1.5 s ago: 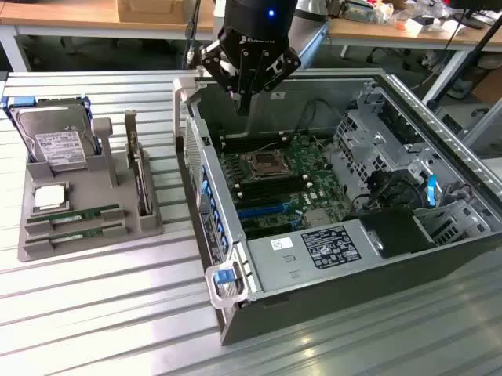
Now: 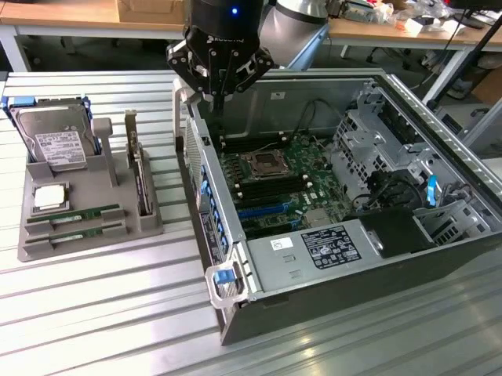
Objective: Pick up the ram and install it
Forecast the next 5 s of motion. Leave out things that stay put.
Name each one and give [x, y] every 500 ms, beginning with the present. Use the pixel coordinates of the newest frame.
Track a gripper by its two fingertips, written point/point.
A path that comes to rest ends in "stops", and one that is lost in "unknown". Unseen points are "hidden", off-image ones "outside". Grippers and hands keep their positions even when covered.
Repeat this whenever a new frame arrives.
gripper: [216, 113]/[216, 113] [214, 113]/[213, 113] [213, 113]/[212, 113] [207, 113]/[207, 113] [203, 114]/[202, 114] [198, 114]/[198, 114] [196, 114]/[195, 114] [192, 114]/[192, 114] [188, 114]/[188, 114] [184, 115]/[183, 115] [178, 115]/[177, 115]

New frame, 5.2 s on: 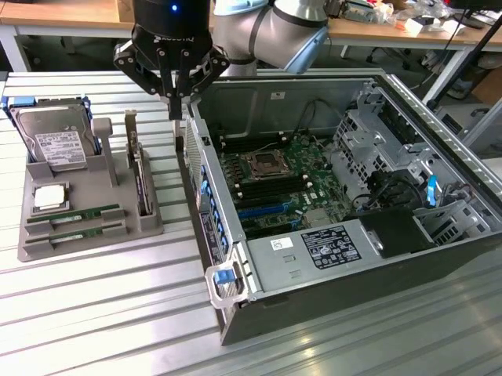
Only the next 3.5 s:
gripper: [176, 115]/[175, 115] [171, 116]/[171, 116] [165, 116]/[164, 116] [157, 116]/[157, 116] [150, 117]/[149, 117] [144, 117]/[144, 117] [139, 117]/[139, 117] [133, 118]/[133, 118]

